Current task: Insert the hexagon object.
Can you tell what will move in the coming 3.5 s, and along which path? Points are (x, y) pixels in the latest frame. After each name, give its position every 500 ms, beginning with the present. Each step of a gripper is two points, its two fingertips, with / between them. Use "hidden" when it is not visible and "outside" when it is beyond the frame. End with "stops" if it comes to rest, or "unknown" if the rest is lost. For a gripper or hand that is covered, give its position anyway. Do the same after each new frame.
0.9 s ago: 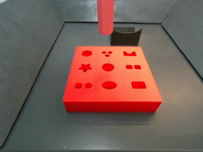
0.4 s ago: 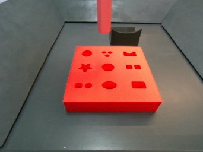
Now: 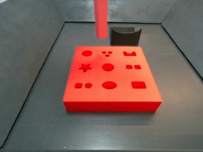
red hexagonal peg: (101, 9) (99, 18) (87, 19) (86, 26) (86, 30) (85, 33) (86, 37) (87, 44)
gripper: outside (105, 2)/(91, 4) (93, 3)/(78, 5) (90, 12)/(77, 15) (90, 15)/(77, 18) (86, 17)/(73, 19) (91, 24)/(79, 27) (92, 34)/(80, 36)

